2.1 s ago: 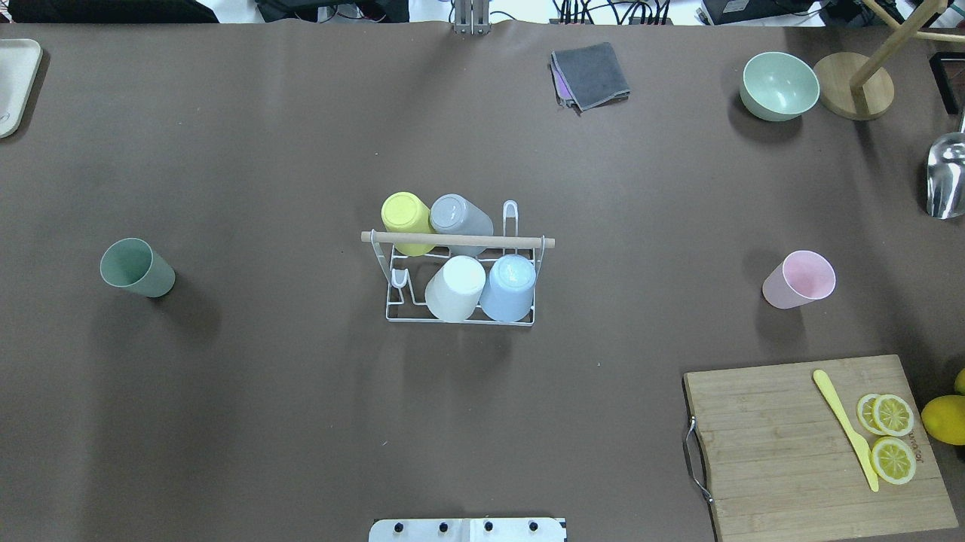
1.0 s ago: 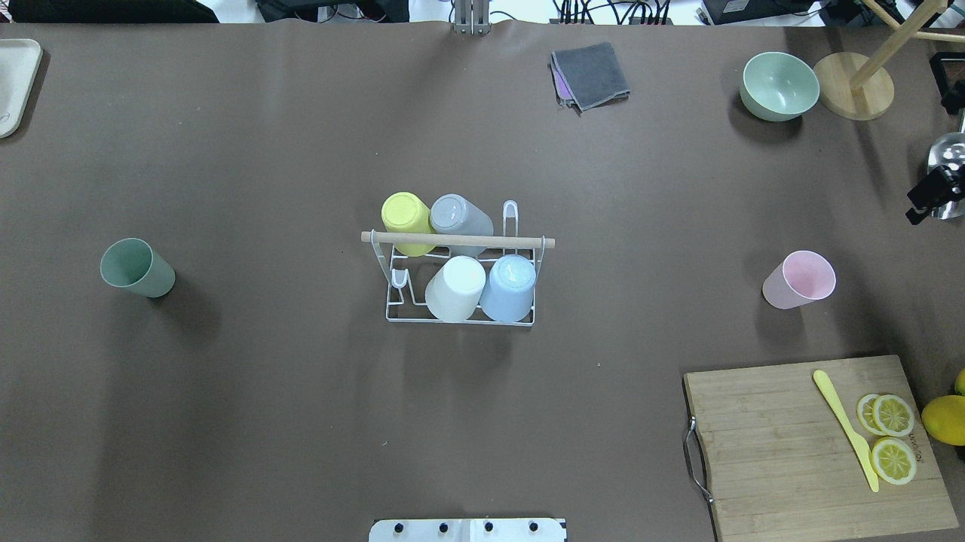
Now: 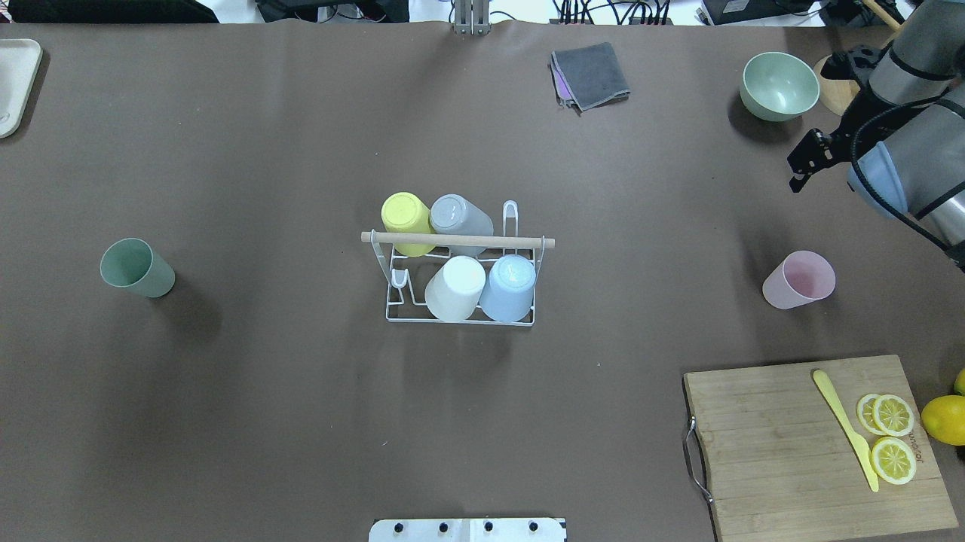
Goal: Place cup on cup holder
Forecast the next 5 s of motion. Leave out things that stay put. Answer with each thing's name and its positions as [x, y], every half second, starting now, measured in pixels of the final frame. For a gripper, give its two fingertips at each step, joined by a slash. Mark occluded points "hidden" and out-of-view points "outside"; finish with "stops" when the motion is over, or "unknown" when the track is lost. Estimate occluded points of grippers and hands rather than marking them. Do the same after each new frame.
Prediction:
pink cup: [799, 280] [799, 280] [799, 280] [799, 280] [799, 280] [799, 280] [799, 280] [798, 281] [795, 284] [796, 283] [790, 255]
robot's left gripper: outside outside outside outside outside/[29, 16] [26, 76]/[97, 78] [82, 131]/[147, 129] [100, 178]/[163, 178] [96, 212]/[158, 214] [98, 226]/[159, 228] [108, 235]/[168, 235]
robot's right gripper: [794, 189]/[849, 187] [752, 199]/[806, 197] [743, 220]/[794, 214] [755, 237]/[807, 232] [765, 251]/[818, 249] [763, 259]/[817, 260] [755, 267]/[808, 269] [753, 275]/[807, 277] [754, 291]/[804, 292] [762, 296]/[803, 297] [763, 267]/[802, 268]

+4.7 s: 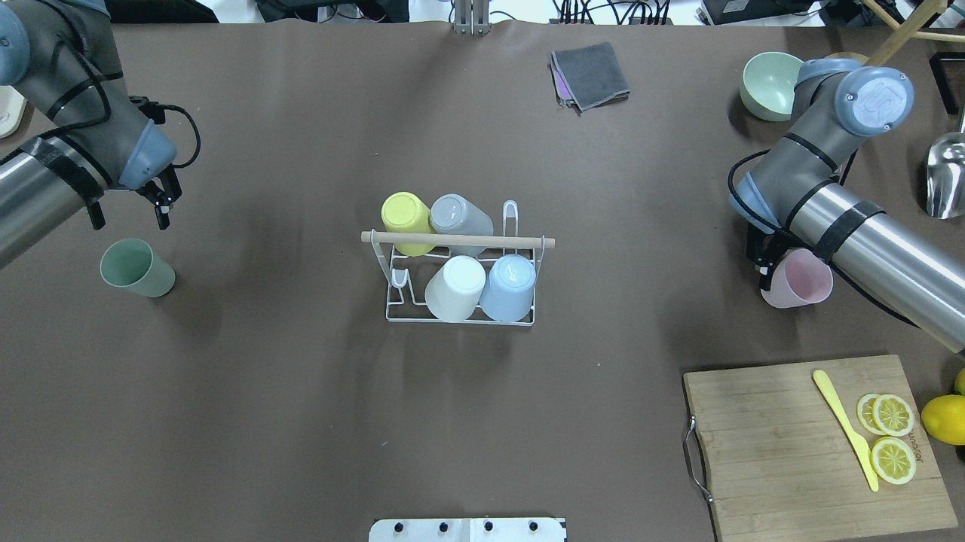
pink cup: [798, 279] [784, 236] [737, 184] [704, 158] [755, 169] [811, 182] [827, 208] [823, 211] [789, 211] [735, 207] [683, 190]
green cup: [137, 268] [137, 268] [137, 269] [126, 282] [122, 250] [118, 215] [100, 148] [82, 79] [80, 19] [129, 1] [216, 3]
robot's left gripper: [104, 228]/[164, 229] [112, 244]/[171, 245] [109, 267]/[168, 268] [110, 290]/[161, 292] [119, 286]/[162, 286] [109, 224]/[152, 221] [92, 154]/[134, 146] [80, 76]/[118, 64] outside outside outside
robot's right gripper: [764, 289]/[805, 290] [753, 246]/[789, 246] [709, 193]/[732, 186] [683, 166]/[689, 149] [725, 185]/[704, 159] [815, 202]/[768, 179] [847, 233]/[793, 206] [856, 248]/[804, 216] [815, 228]/[766, 193] [754, 232]/[710, 195] [701, 211]/[660, 173]

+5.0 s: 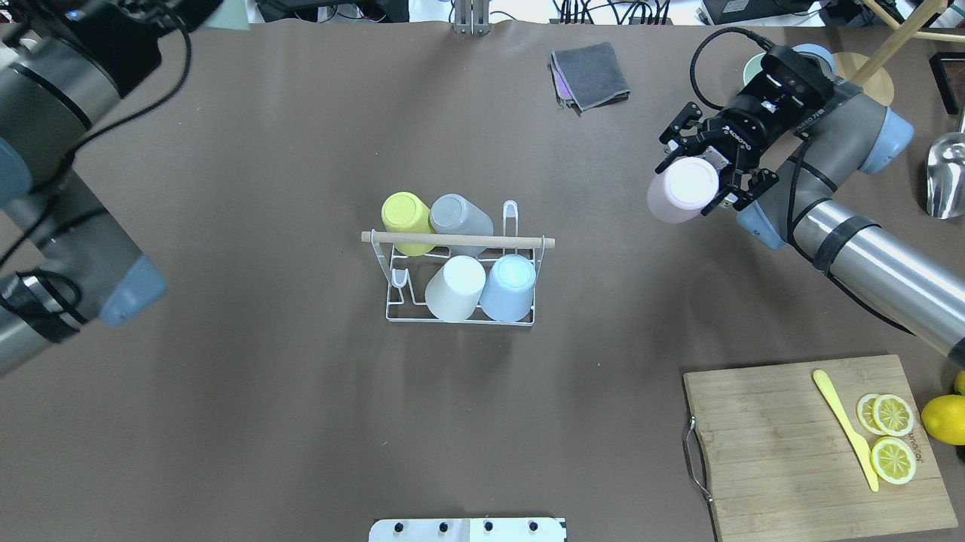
pink cup: [683, 190] [641, 173] [602, 161] [573, 156] [545, 161] [519, 182] [509, 197] [507, 207] [511, 222] stops
green cup: [216, 3] [283, 103] [344, 192] [376, 234] [390, 248] [392, 251] [389, 249] [389, 250] [388, 248] [388, 249] [391, 265]
robot's left gripper: outside [273, 64]/[312, 71] [322, 177]/[364, 186] [362, 215]/[405, 227] [375, 232]/[418, 244] [375, 231]/[418, 243] [372, 229]/[415, 241] [371, 230]/[414, 242] [370, 229]/[413, 241] [371, 231]/[413, 243] [364, 225]/[411, 238]
robot's right gripper: [701, 211]/[660, 173] [648, 187]/[611, 149] [606, 183]/[571, 144] [582, 179]/[549, 139] [548, 182]/[516, 141] [526, 204]/[494, 165] [514, 221]/[482, 183] [515, 225]/[477, 180] [531, 211]/[488, 158] [599, 188]/[556, 137] [671, 189]/[620, 173]

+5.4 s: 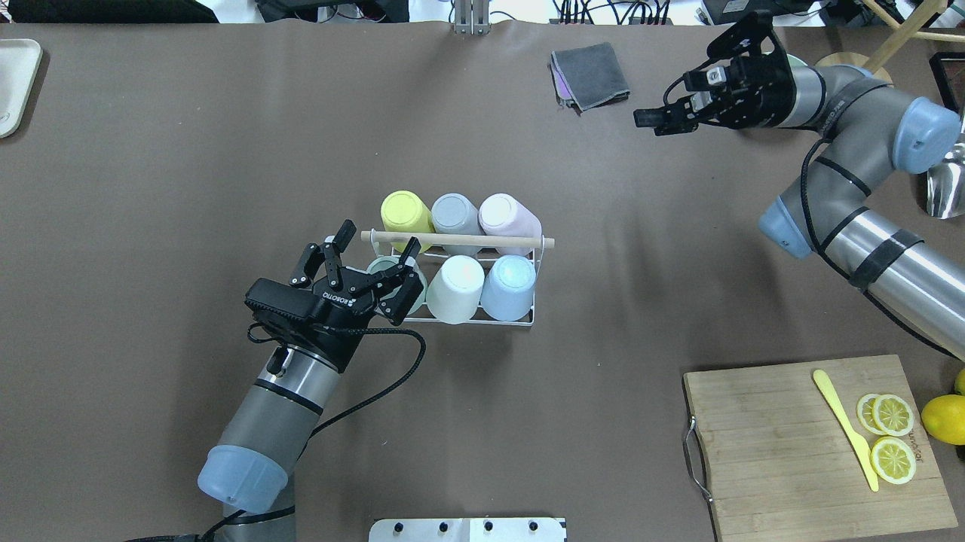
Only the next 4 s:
robot's left gripper: [353, 222]/[413, 239] [310, 144]/[375, 158] [225, 72]/[291, 88] [114, 77]/[178, 93] [18, 91]/[81, 103] outside/[2, 130] outside outside outside
robot's right gripper: [679, 83]/[634, 118] [633, 93]/[629, 151] [635, 207]/[665, 251] [725, 260]/[770, 275] [813, 265]/[847, 254] [897, 278]/[925, 257] outside outside outside

